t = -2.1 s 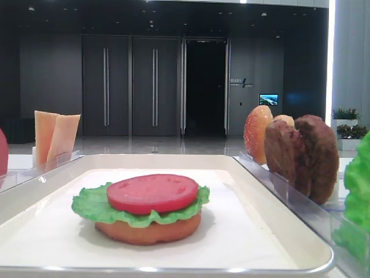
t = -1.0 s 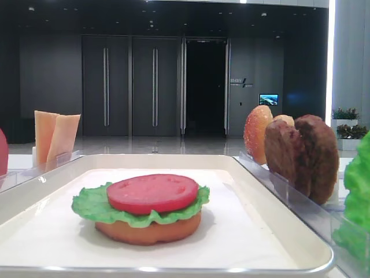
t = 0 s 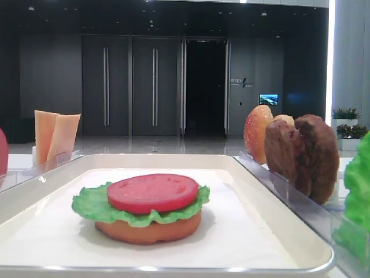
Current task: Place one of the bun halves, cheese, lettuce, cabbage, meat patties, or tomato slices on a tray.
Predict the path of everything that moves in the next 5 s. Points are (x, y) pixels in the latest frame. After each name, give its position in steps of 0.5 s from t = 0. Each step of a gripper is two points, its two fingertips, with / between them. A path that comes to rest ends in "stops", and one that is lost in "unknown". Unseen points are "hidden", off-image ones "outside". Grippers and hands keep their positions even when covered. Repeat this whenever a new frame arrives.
brown meat patty: (288, 160) (288, 160) (288, 160) (288, 160) (288, 160) (288, 160) (288, 160) (289, 160) (291, 160) (293, 159) (277, 146)
black robot gripper: outside outside outside (309, 28)/(368, 39) (245, 46)/(301, 57) (233, 84)/(289, 92) (242, 112)/(299, 116) (249, 125)/(303, 127) (262, 132)/(305, 129) (274, 138)/(306, 132) (266, 128)/(292, 121)

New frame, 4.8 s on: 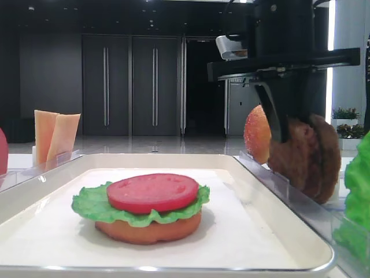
brown meat patty: (294, 159) (252, 127) (210, 95) (167, 75) (127, 104) (132, 127) (132, 138) (132, 149) (133, 160) (135, 172) (144, 185)
black robot gripper: (282, 142)/(308, 133) (243, 107)/(268, 103) (204, 72)/(229, 73) (165, 49)/(189, 56) (133, 77)/(154, 91) (138, 99)/(159, 112) (139, 110)/(159, 122) (139, 121)/(160, 132) (136, 126)/(166, 142) (127, 121)/(178, 152) (158, 129)/(208, 149)

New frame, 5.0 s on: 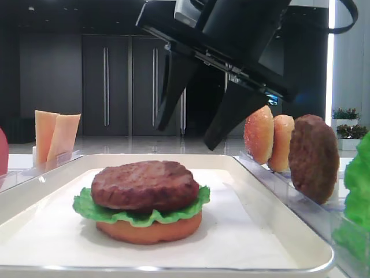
black robot gripper: (160, 130)/(210, 149) (194, 104)/(241, 114) (266, 82)/(309, 87) outside outside outside outside outside outside outside outside

